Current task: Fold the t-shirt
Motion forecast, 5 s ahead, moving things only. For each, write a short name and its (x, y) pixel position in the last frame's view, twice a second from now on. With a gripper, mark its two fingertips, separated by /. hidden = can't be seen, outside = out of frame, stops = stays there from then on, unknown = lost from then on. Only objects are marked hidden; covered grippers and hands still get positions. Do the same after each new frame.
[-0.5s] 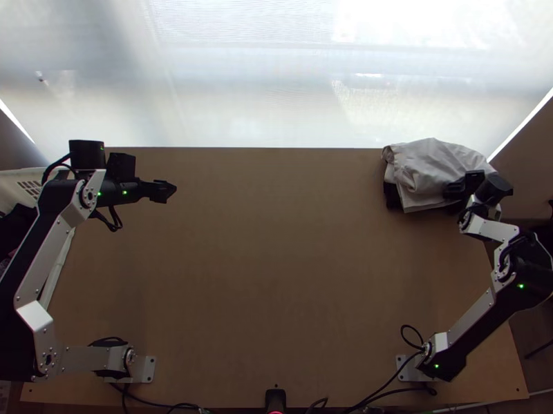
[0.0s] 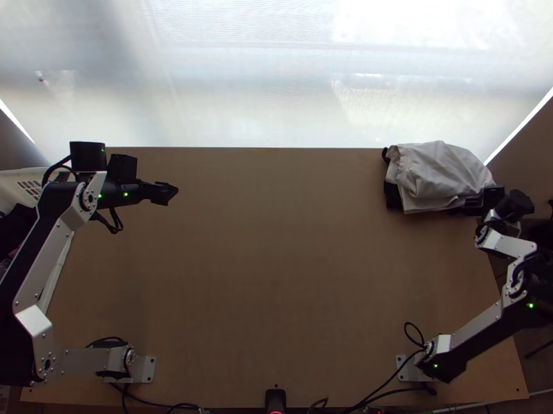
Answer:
robot's left gripper: (154, 188)/(179, 192) (156, 190)/(181, 195) (153, 201)/(179, 207) (150, 205)/(176, 212) (148, 210)/(174, 217) (144, 214)/(170, 220) (146, 218)/(172, 224) (141, 226)/(169, 235) (149, 231)/(179, 246) (144, 248)/(175, 263) (142, 253)/(173, 267)
robot's right gripper: (479, 192)/(513, 190) (503, 179)/(512, 178) (469, 135)/(469, 135) (446, 143)/(446, 143) (416, 169)/(416, 169) (405, 184)/(405, 184) (398, 185)/(426, 185) (399, 204)/(433, 200) (403, 225)/(440, 221) (401, 244)/(439, 238) (408, 254)/(446, 249)

